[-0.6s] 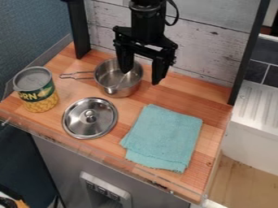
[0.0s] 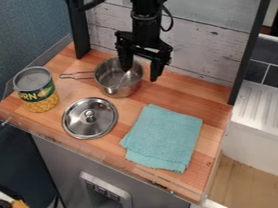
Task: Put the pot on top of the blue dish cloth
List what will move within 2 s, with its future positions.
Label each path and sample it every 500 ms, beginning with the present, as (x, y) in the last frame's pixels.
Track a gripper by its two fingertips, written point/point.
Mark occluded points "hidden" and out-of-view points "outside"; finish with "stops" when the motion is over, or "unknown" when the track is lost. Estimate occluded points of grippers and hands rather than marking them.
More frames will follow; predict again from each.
small steel pot: (118, 78) (118, 78) (120, 78) (135, 100) (149, 122)
black robot gripper: (126, 71)/(153, 81) (131, 83)/(150, 92) (137, 89)/(142, 93) (152, 116)/(157, 121) (167, 143)/(172, 148)

